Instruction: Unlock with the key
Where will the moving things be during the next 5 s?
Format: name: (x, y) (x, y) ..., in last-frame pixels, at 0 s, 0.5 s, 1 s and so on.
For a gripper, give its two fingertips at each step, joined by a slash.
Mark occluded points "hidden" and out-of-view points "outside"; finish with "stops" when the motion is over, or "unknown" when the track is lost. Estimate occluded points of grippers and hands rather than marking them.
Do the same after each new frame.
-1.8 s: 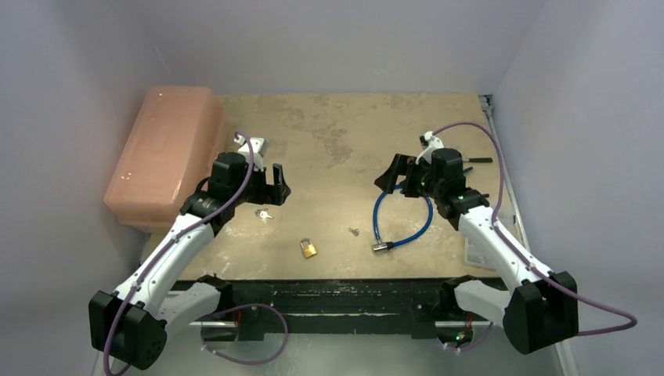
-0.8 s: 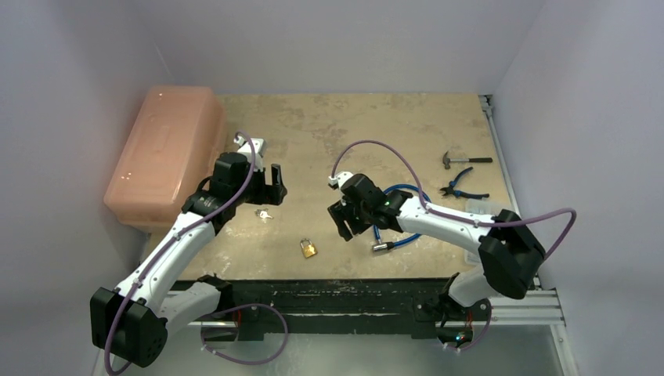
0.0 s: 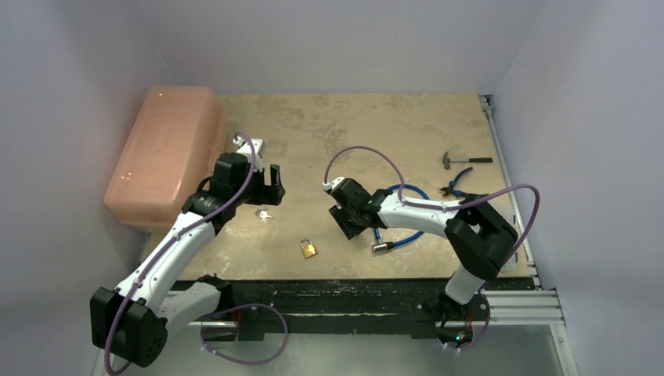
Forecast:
small keys on a ring: hidden hidden hidden (328, 219) (324, 212) (318, 207) (314, 205) (312, 204) (310, 194) (307, 179) (303, 164)
robot's left gripper: (258, 188)/(283, 191) (258, 189)/(283, 191) (261, 189)/(283, 192) (286, 184)/(298, 192) (300, 187)/(302, 194) (303, 195)/(303, 201) (307, 197)/(307, 202) (310, 198)/(310, 202) (310, 198)/(310, 198) (304, 180)/(304, 180) (300, 163)/(300, 163)
robot's right gripper: (347, 232)/(356, 225) (350, 230)/(351, 229) (347, 225)/(347, 225) (326, 213)/(326, 213) (323, 200)/(323, 200) (319, 197)/(319, 197) (314, 194)/(314, 194) (311, 194)/(311, 194) (308, 202)/(313, 187) (325, 188)/(335, 169) (313, 179)/(318, 167)

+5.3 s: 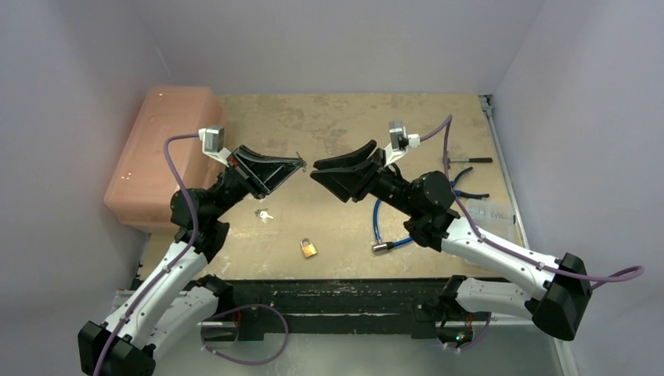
small keys on a ring: (302, 162) (301, 162) (299, 162) (298, 162) (297, 163) (298, 165) (311, 179) (325, 191) (338, 202) (351, 213) (356, 218)
robot's left gripper: (299, 161)/(299, 161) (298, 162)/(298, 162) (296, 162)/(296, 162) (296, 162)/(296, 162) (296, 163)/(296, 163) (296, 163)/(296, 165) (294, 167)/(296, 175) (281, 181)/(292, 185) (276, 219)/(289, 216) (286, 243)/(304, 241) (296, 245)/(312, 242)
robot's right gripper: (313, 172)/(315, 163) (308, 163)/(309, 158) (305, 162)/(306, 158) (304, 164)/(305, 160) (302, 163)/(303, 162) (303, 165)/(303, 165) (315, 177)/(315, 177) (330, 190)/(330, 190) (342, 201)/(342, 201) (354, 212)/(354, 212) (359, 218)/(359, 218)

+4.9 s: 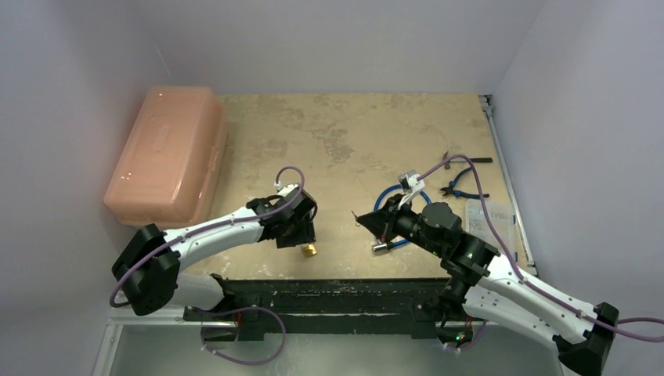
small keys on a ring: (356, 218) (359, 220) (362, 223) (362, 222) (353, 223) (341, 223) (339, 222) (333, 221) (323, 220) (321, 219) (328, 216)
robot's left gripper: (296, 244)/(312, 241) (299, 250)/(315, 246) (303, 249)/(314, 247) (304, 246)/(320, 243) (322, 212)/(334, 212) (335, 211)/(340, 213) (338, 212)/(339, 213) (336, 212)/(336, 212) (316, 208)/(316, 208) (318, 209)/(318, 209) (325, 210)/(325, 210)
robot's right gripper: (359, 217)/(359, 217) (363, 220)/(363, 220) (365, 222)/(365, 222) (366, 222)/(366, 222) (354, 223)/(354, 223) (343, 224)/(343, 224) (342, 222)/(342, 222) (338, 224)/(341, 218) (338, 218)/(348, 205) (332, 225)/(342, 207) (328, 222)/(336, 207)

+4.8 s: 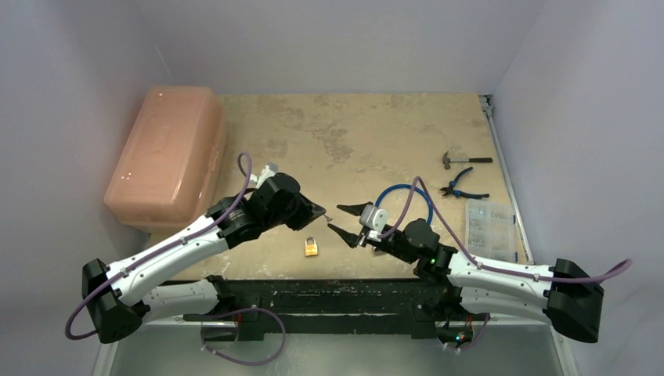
small keys on a ring: (327, 217) (332, 215) (334, 213) (335, 213) (342, 218) (346, 221) (357, 212) (357, 218) (359, 220) (359, 220) (354, 223)
brass padlock: (310, 247) (310, 247) (310, 247) (310, 247) (310, 247) (310, 247) (310, 247) (310, 247) (310, 247) (308, 246) (308, 221)
robot's left gripper: (323, 211)/(323, 211) (327, 209)/(327, 209) (331, 206)/(331, 206) (330, 211)/(333, 205) (304, 213)/(320, 197) (288, 217)/(311, 212) (295, 233)/(317, 234) (298, 247)/(319, 249) (299, 249)/(318, 249) (305, 249)/(315, 249) (312, 231)/(322, 229)
robot's right gripper: (328, 224)/(337, 207) (330, 218)/(336, 206) (333, 214)/(335, 210) (333, 214)/(334, 212) (342, 215)/(343, 213) (343, 227)/(344, 226) (356, 218)/(357, 217) (356, 222)/(357, 221) stops

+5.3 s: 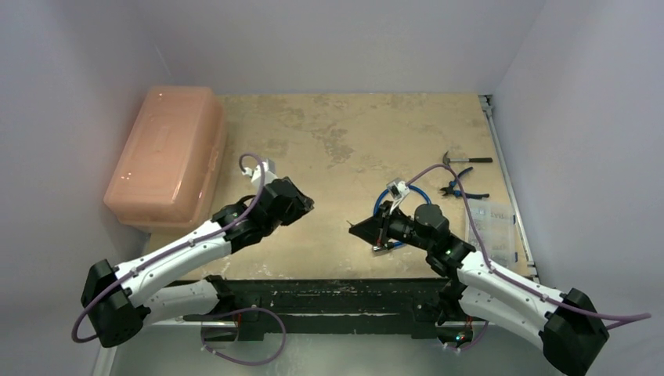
small keys on a ring: (351, 224) (336, 216) (322, 208) (315, 207) (311, 206) (308, 205) (306, 205) stops
brass padlock: (308, 205) (298, 200) (297, 199) stops
robot's left gripper: (302, 207)/(310, 201) (292, 202)/(298, 194) stops
robot's right gripper: (350, 229)/(351, 228) (335, 221)/(336, 220) (320, 212)/(321, 211) (316, 212)/(317, 211) (310, 211)/(311, 210) (308, 209)/(309, 209) (306, 209)/(307, 209) (305, 208)/(306, 208) stops

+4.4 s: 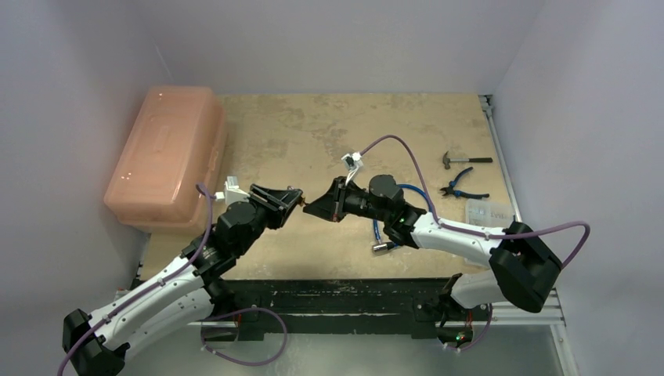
small keys on a ring: (304, 205) (302, 203) (300, 201) (302, 200) (307, 198) (313, 200) stops
brass padlock: (297, 197) (295, 196) (294, 194) (298, 193) (303, 191) (308, 193) stops
robot's left gripper: (297, 199)/(299, 192) (297, 199)/(299, 191) (295, 197)/(297, 190) (297, 197)/(299, 190) (304, 195)/(306, 188) (308, 196)/(310, 189) stops
robot's right gripper: (304, 208)/(305, 208) (303, 208)/(304, 207) (299, 205)/(300, 205) (301, 205)/(301, 204) (305, 204)/(307, 202) (308, 207)/(317, 200) (319, 208)/(329, 201) (319, 204)/(324, 201) (317, 202)/(321, 199) stops

